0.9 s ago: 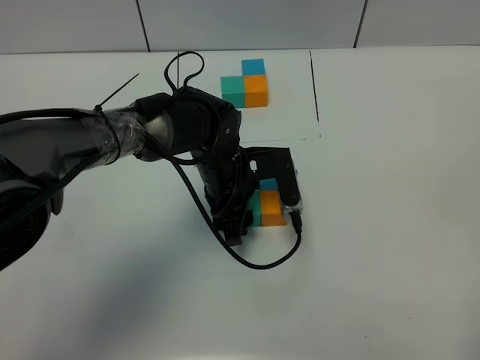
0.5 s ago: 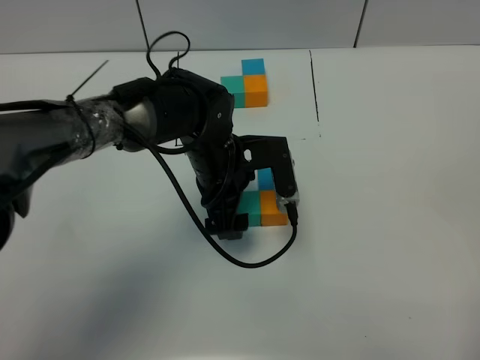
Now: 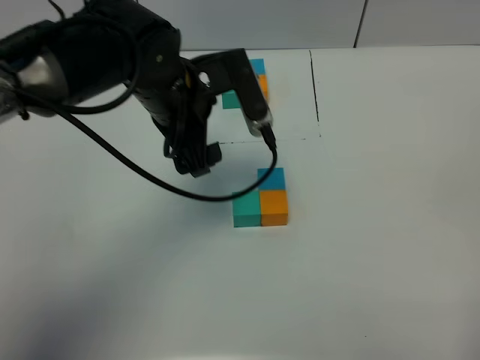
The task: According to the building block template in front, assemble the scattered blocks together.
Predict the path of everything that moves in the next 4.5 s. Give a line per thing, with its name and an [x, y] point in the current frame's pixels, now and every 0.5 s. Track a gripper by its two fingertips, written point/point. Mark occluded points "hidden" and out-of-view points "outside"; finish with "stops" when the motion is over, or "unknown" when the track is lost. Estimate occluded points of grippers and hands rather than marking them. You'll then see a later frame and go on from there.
black robot gripper: [201, 173]/[204, 146] [107, 130]/[112, 107] outside outside outside outside outside outside outside outside

